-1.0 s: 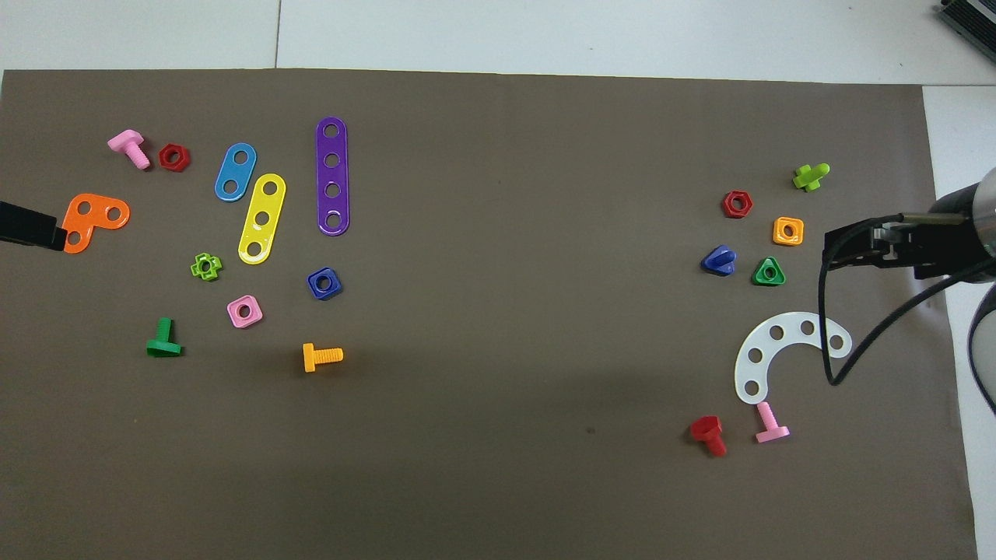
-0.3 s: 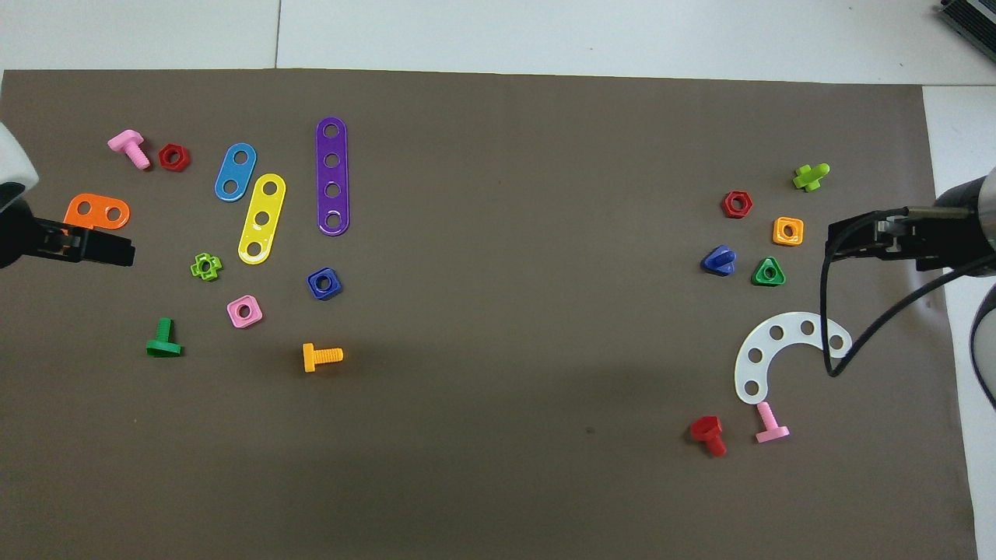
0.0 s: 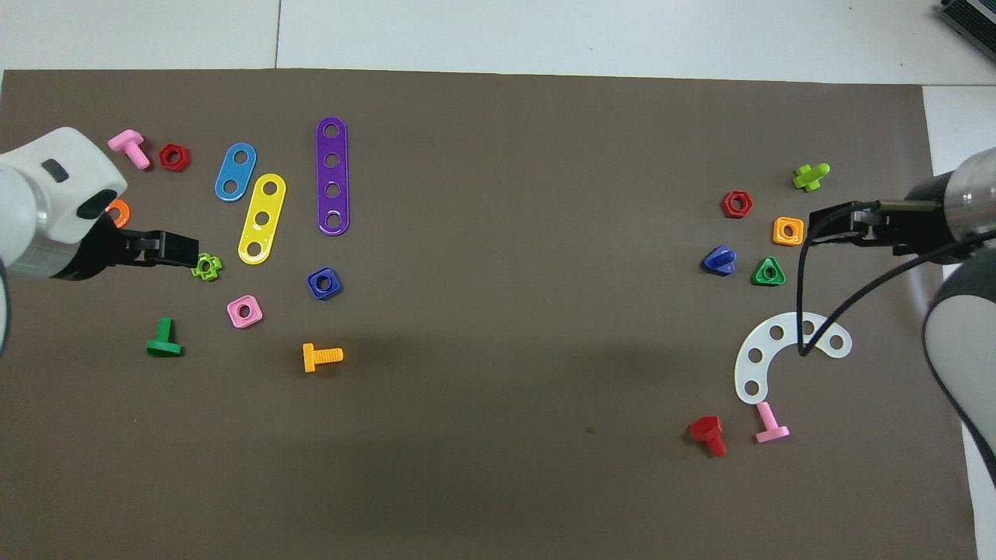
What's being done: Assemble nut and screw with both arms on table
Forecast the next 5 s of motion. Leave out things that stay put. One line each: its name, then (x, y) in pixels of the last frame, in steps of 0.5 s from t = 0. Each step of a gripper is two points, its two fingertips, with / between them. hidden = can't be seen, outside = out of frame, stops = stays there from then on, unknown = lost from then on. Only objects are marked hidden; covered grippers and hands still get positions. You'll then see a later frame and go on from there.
blue square nut: (324, 283) (324, 283) (324, 283) (324, 286) (325, 284) (325, 283) (325, 284) (325, 287) (325, 283) (327, 257) (353, 255)
blue screw: (719, 261) (719, 261) (719, 261) (719, 261) (719, 261) (719, 261) (688, 249) (619, 250) (551, 260) hidden hidden
robot's left gripper: (185, 256)/(108, 254) (288, 240)/(228, 261) (338, 247)/(295, 270) (345, 258)/(305, 278) (345, 246)/(303, 268) (341, 252)/(298, 273) (338, 263)/(301, 281) (337, 272)/(305, 287) (334, 270)/(310, 281) (341, 243)/(315, 253) (410, 243)/(384, 252)
robot's right gripper: (898, 245)/(816, 238) (813, 227)/(753, 222) (767, 239)/(717, 236) (751, 255)/(706, 255) (741, 251)/(706, 251) (728, 251)/(717, 252) (714, 243)/(703, 244) (613, 242)/(603, 240) (534, 268)/(523, 265) (508, 295)/(493, 291) (582, 263)/(529, 243)

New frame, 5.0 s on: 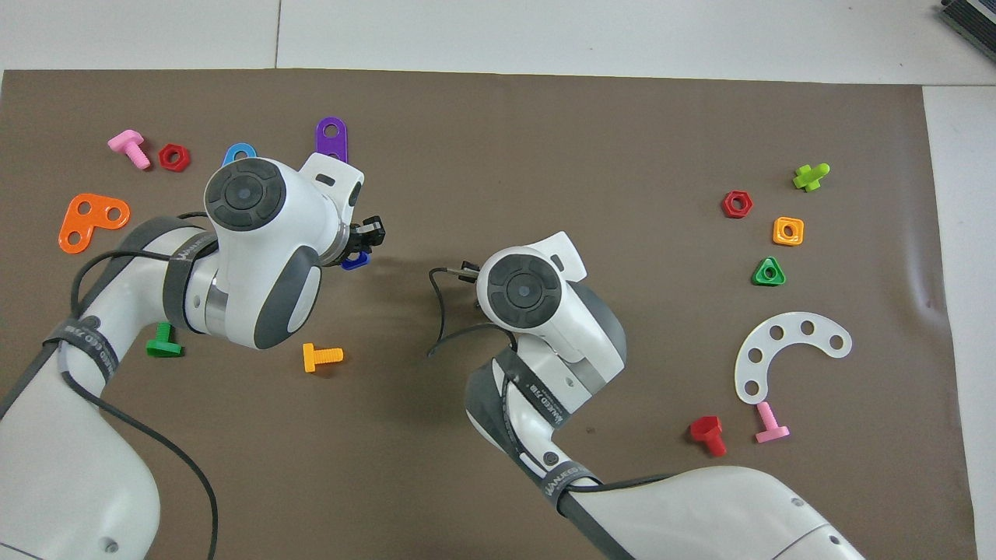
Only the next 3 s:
blue square nut: (353, 255) (483, 293) hidden hidden (496, 308) stops
robot's left gripper: (412, 244)/(385, 253) (487, 282)/(460, 290) (507, 297)/(480, 305) (509, 301)/(479, 309) (497, 266)/(443, 281) (371, 235)/(313, 242) (211, 262)/(145, 260)
robot's right gripper: (583, 262)/(530, 243) (703, 240)/(642, 219) (820, 239)/(751, 223) (881, 241)/(804, 228) (930, 252)/(845, 246) (920, 254)/(834, 250) (917, 256)/(831, 253)

